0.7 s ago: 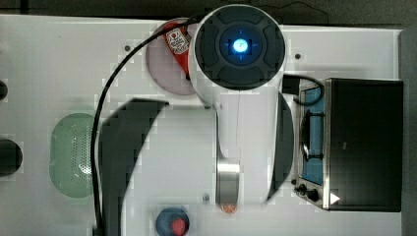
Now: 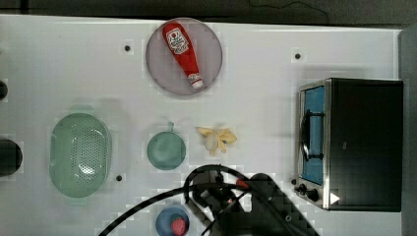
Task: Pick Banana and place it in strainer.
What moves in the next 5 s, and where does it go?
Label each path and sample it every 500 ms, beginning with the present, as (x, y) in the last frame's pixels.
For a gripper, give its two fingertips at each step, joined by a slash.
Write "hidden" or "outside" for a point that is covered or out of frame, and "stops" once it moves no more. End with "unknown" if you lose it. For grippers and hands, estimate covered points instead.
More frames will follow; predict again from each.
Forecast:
peeled yellow banana: (217, 139) (217, 139) (217, 139) (217, 139) hidden hidden (223, 140) hidden (134, 123) (78, 145) (62, 158)
gripper: (253, 222)/(217, 178) (232, 165)/(207, 135) (231, 171)/(213, 147) (230, 153)/(213, 131) (227, 157)/(215, 142) (218, 145)/(211, 138) (225, 140)/(218, 131) (230, 139)/(220, 126) (169, 126)/(155, 114) (64, 158)/(53, 148) (55, 167)/(46, 158)

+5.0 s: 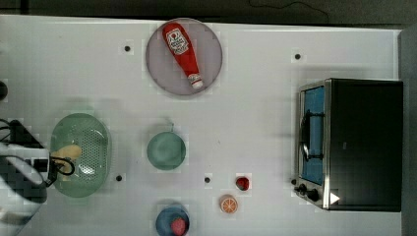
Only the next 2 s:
peeled yellow banana: (61, 158) (81, 145) (87, 141) stops
gripper: (54, 167)/(46, 158) (84, 173)/(69, 155) (71, 159)/(48, 133) (114, 162)/(88, 125) (248, 173)/(222, 126)

